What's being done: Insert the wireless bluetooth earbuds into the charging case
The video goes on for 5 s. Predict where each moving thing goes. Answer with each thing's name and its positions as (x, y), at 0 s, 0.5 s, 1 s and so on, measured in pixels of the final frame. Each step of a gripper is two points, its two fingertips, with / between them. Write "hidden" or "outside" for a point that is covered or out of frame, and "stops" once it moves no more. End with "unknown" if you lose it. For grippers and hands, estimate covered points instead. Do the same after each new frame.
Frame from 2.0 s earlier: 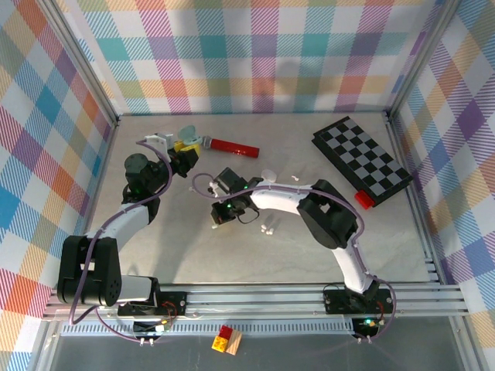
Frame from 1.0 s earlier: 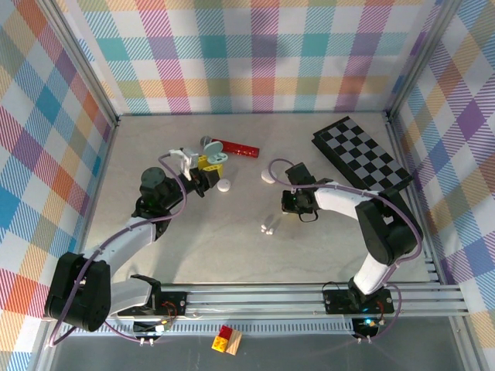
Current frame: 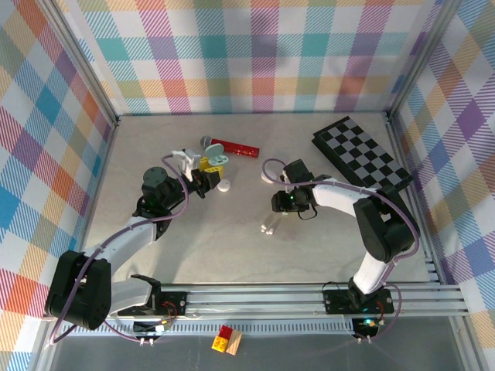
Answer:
mint green charging case: (217, 155) (217, 155) (217, 155) (217, 155) (217, 155) (209, 152) (204, 150) (204, 150) (210, 153) (225, 160) (241, 167)
robot's left gripper: (216, 162)/(222, 167) (216, 162)/(223, 168) (216, 162)/(223, 168) (216, 162)/(223, 168) (216, 162)/(223, 168) (209, 159)/(216, 163) (203, 156)/(210, 160) (203, 157)/(210, 161) (204, 158)/(211, 162) (209, 159)/(216, 164) (240, 173)/(246, 180)
robot's right gripper: (275, 207)/(287, 207) (276, 210)/(287, 210) (277, 211)/(289, 210) (274, 215)/(287, 213) (273, 217)/(285, 215) (274, 213)/(286, 207) (276, 218)/(282, 212) (278, 218)/(282, 214) (278, 217)/(282, 214) (276, 203)/(280, 202) (271, 190)/(274, 190)

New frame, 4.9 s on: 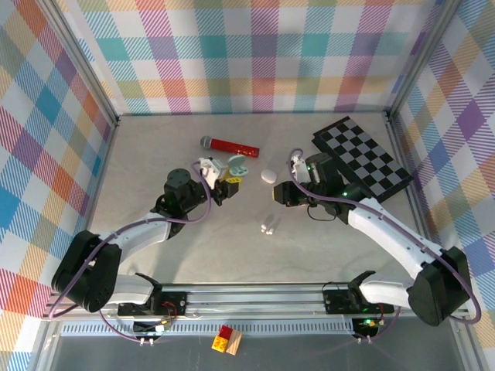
mint green charging case: (237, 165) (256, 174) (264, 179) (265, 179) (265, 179) (265, 179) (265, 180) (265, 180) (266, 176) (266, 175) (270, 178)
robot's left gripper: (235, 171)/(241, 178) (255, 179)/(259, 187) (263, 181)/(268, 191) (263, 183)/(267, 192) (263, 183)/(267, 193) (262, 182)/(267, 192) (265, 187)/(269, 197) (265, 183)/(269, 192) (266, 175)/(271, 184) (267, 173)/(272, 183) (263, 168)/(274, 189)
robot's right gripper: (273, 193)/(277, 193) (265, 184)/(268, 184) (264, 182)/(266, 182) (263, 183)/(266, 183) (262, 183)/(266, 184) (267, 182)/(273, 182) (263, 169)/(271, 168) (263, 176)/(271, 176) (271, 175)/(278, 179) (265, 172)/(267, 177) (269, 175)/(271, 177)

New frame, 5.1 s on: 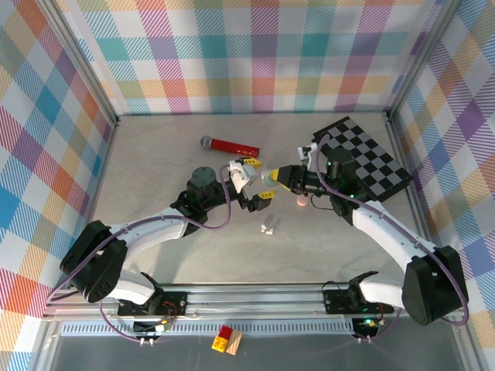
mint green charging case: (271, 179) (276, 182) (281, 186) (286, 188) (288, 190) (288, 190) (288, 190) (288, 190) hidden hidden (288, 190)
white charging case: (268, 176) (268, 176) (268, 176) (268, 176) (268, 176) hidden hidden (271, 179) (274, 184) (276, 192) (272, 205)
robot's left gripper: (262, 166)/(275, 191) (254, 181)/(267, 206) (250, 185)/(264, 208) (247, 183)/(263, 206) (227, 176)/(246, 189) (226, 177)/(245, 190) (227, 178)/(245, 190) (227, 178)/(245, 191) (235, 180)/(250, 200) (261, 194)/(265, 218) (268, 206)/(268, 224)
robot's right gripper: (272, 175)/(274, 178) (282, 184)/(286, 187) (282, 190)/(287, 193) (281, 184)/(292, 188) (268, 172)/(284, 168) (267, 180)/(281, 172) (267, 181)/(277, 175) (268, 181)/(275, 177) (273, 183)/(280, 178) (277, 205)/(280, 196) (273, 216)/(274, 207)

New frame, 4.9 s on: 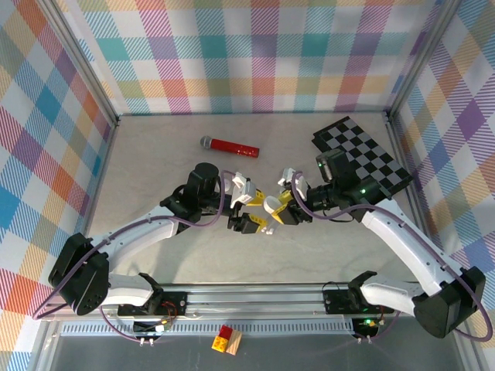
robot's left gripper: (268, 205)/(268, 224) (270, 207)/(268, 222) (270, 208)/(269, 221) (270, 212)/(269, 221) (270, 212)/(269, 221) (271, 209)/(270, 218) (271, 207)/(270, 216) (271, 208)/(270, 218) (270, 203)/(270, 213) (266, 198)/(266, 207) (267, 203)/(266, 212)
robot's right gripper: (274, 215)/(275, 206) (272, 218)/(273, 210) (272, 220)/(274, 212) (273, 223)/(274, 214) (276, 219)/(280, 205) (273, 218)/(278, 203) (278, 212)/(285, 198) (282, 201)/(290, 188) (281, 206)/(288, 190) (277, 201)/(284, 189) (273, 202)/(275, 195)

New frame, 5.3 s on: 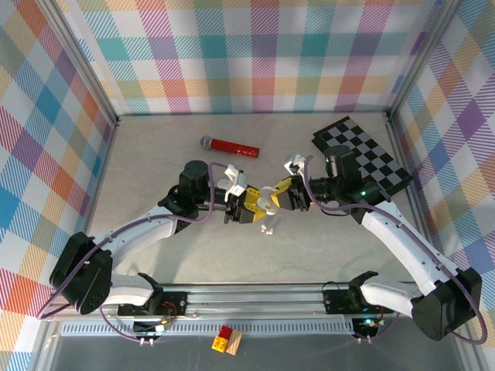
white charging case: (268, 200) (267, 199) (266, 198) (262, 188) (247, 172) stops
robot's left gripper: (266, 203)/(265, 213) (265, 202)/(264, 212) (265, 201)/(264, 211) (259, 191)/(259, 200) (245, 177)/(248, 185) stops
robot's right gripper: (271, 197)/(273, 192) (269, 195)/(270, 192) (268, 197)/(271, 190) (278, 207)/(285, 193) (279, 208)/(289, 207) (273, 228)/(278, 231) (269, 230)/(274, 233) (266, 226)/(270, 229) (264, 226)/(268, 229) stops

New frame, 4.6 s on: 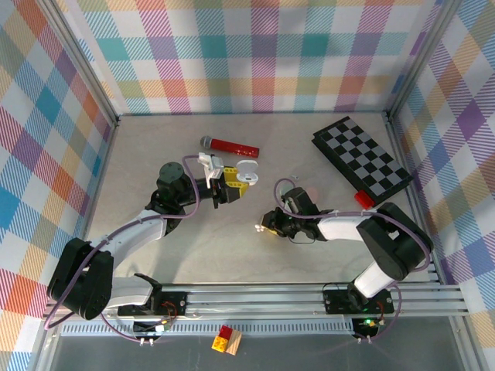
white charging case: (247, 172) (247, 172) (247, 173) (249, 176) (254, 183) (257, 187) (258, 189) (258, 189) (258, 187) (256, 183) (251, 172)
white earbud: (261, 230) (261, 229) (263, 228) (268, 215) (268, 195) (264, 193) (261, 193) (260, 192) (259, 193) (259, 190) (255, 179)
robot's left gripper: (244, 176)/(247, 184) (244, 176)/(247, 184) (244, 176)/(247, 185) (244, 177)/(247, 185) (250, 186)/(252, 195) (255, 190)/(256, 200) (254, 192)/(256, 202) (254, 192)/(256, 202) (254, 191)/(256, 201) (254, 187)/(256, 196) (246, 174)/(249, 183)
robot's right gripper: (262, 224)/(266, 227) (261, 225)/(265, 227) (261, 224)/(264, 225) (272, 208)/(275, 208) (273, 188)/(274, 186) (265, 195)/(267, 194) (263, 194)/(264, 192) (263, 192)/(265, 191) (262, 193)/(265, 191) (270, 188)/(280, 181) (276, 205)/(287, 203)

